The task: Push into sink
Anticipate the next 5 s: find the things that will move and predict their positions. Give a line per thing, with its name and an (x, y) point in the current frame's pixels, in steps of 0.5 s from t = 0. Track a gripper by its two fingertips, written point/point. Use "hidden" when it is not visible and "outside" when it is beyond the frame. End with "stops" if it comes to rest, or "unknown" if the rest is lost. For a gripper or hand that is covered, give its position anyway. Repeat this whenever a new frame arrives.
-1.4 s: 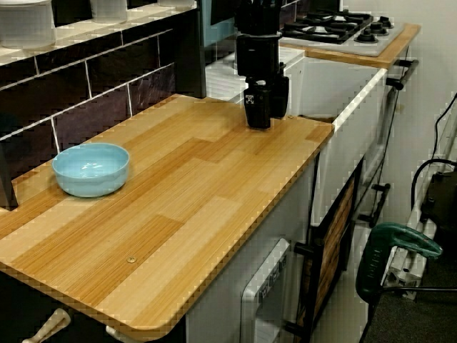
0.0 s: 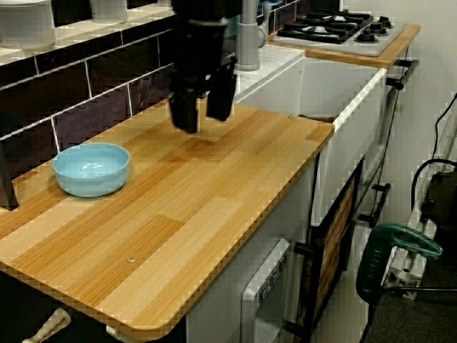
light blue bowl: (91, 169) (91, 169) (91, 169) (92, 169) (92, 169) (103, 165) (152, 143) (201, 121) (244, 105) (275, 100) (282, 102)
black robot gripper: (190, 132)/(221, 120) (154, 136)/(191, 126) (129, 143)/(170, 134) (121, 155)/(164, 146) (116, 168)/(158, 158) (121, 173)/(161, 163) (165, 149)/(196, 141) (210, 124)/(231, 118) (253, 107)/(269, 103) (287, 102)/(302, 100) (292, 102)/(308, 99)

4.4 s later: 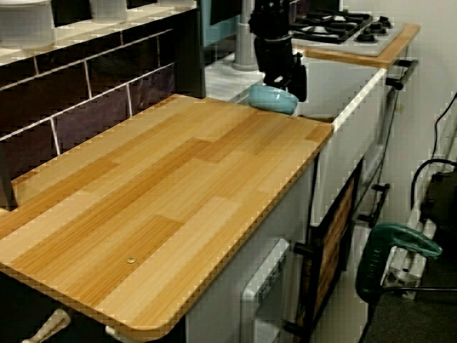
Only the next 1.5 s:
light blue bowl: (273, 99) (281, 101) (288, 103) (295, 105)
black robot gripper: (286, 102)/(301, 101) (291, 102)/(307, 99) (297, 101)/(313, 97) (302, 101)/(319, 95)

